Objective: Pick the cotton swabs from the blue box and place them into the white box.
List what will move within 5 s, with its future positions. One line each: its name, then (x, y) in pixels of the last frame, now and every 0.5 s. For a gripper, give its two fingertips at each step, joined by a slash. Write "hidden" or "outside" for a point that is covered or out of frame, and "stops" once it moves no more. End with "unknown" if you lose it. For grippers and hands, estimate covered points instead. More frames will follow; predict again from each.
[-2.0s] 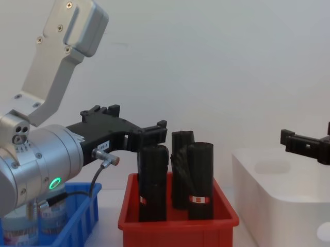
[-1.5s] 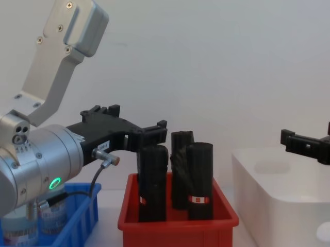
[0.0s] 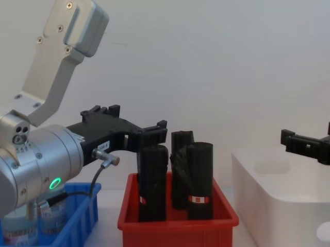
black garbage bag roll: (199, 181) (199, 181) (199, 181) (199, 181) (199, 181) (199, 181) (199, 181) (197, 180) (196, 170) (197, 146) (208, 103)
right gripper: (285, 136)/(329, 128) (285, 136)/(329, 128) (268, 137)/(313, 127) (229, 150)/(266, 136) (199, 171)/(233, 155) (180, 174)/(213, 160) (172, 171)/(205, 156) (175, 167)/(199, 155) (181, 153)/(199, 144) (182, 123)/(201, 116) (195, 77)/(216, 72)

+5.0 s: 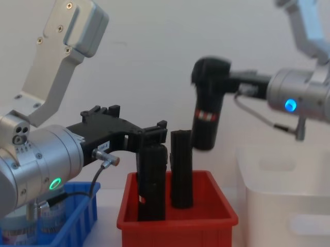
black garbage bag roll: (208, 103) (252, 57) (271, 61) (273, 104) (267, 157) (266, 178) stops
left gripper: (115, 110)/(163, 126) (115, 110)/(163, 126) (115, 110)/(163, 126) (115, 110)/(163, 126) (113, 110)/(161, 127) (77, 123)/(126, 139) (18, 145)/(71, 160) (3, 185)/(37, 202) (0, 194)/(33, 210) (0, 197)/(39, 211) (0, 200)/(43, 213)
right gripper: (195, 77)/(216, 72) (241, 29)/(259, 25) (260, 34)/(279, 31) (258, 74)/(279, 72) (251, 100)/(278, 97) (249, 110)/(278, 106) (249, 114)/(278, 110) stops

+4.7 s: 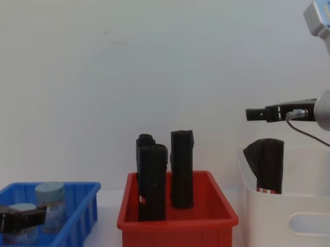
cotton swab jar with blue lid: (20, 230) (20, 230) (20, 230) (20, 230) (20, 230) (23, 230) (40, 195) (56, 159) (95, 117) (136, 76) (163, 58)
left gripper: (0, 198)/(42, 212) (0, 202)/(44, 214) (1, 205)/(45, 216) (2, 209)/(47, 220) (5, 213)/(46, 224) (10, 216)/(43, 224) (27, 179)/(60, 189) (43, 142)/(77, 154) (81, 97)/(116, 111) (122, 54)/(157, 70) (146, 37)/(183, 51)
right gripper: (249, 115)/(278, 111) (249, 115)/(278, 111) (249, 115)/(278, 111) (249, 115)/(278, 111) (249, 115)/(278, 111) (249, 115)/(278, 111) (246, 113)/(277, 109) (244, 111)/(275, 107) (229, 106)/(261, 98) (211, 102)/(245, 89) (199, 124)/(230, 101)

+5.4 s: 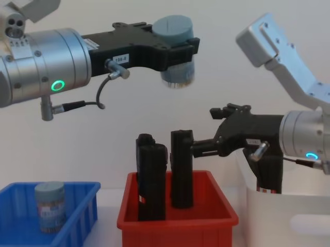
cotton swab jar with blue lid: (175, 51) (180, 61) (179, 72) (177, 83) (177, 86) (176, 86) (178, 84) (179, 83) (181, 82) (201, 80) (240, 77)
left gripper: (157, 31)/(195, 44) (162, 41)/(199, 53) (160, 53)/(197, 64) (159, 65)/(195, 75) (158, 69)/(194, 79) (157, 69)/(193, 80) (157, 69)/(193, 80) (156, 69)/(194, 81) (156, 68)/(197, 83) stops
right gripper: (188, 146)/(214, 113) (181, 149)/(207, 112) (178, 139)/(205, 103) (174, 126)/(202, 93) (172, 120)/(200, 87) (170, 117)/(199, 87) (172, 113)/(198, 91) (172, 112)/(198, 90) (174, 111)/(201, 90) (194, 108)/(220, 89) (232, 104)/(258, 87)

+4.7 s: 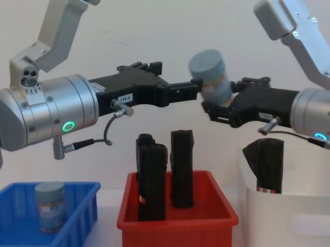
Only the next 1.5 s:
cotton swab jar with blue lid: (212, 79) (258, 76) (305, 152) (323, 203)
right gripper: (206, 107)/(231, 87) (250, 102)/(276, 86) (292, 105)/(316, 91) (320, 108)/(329, 95)

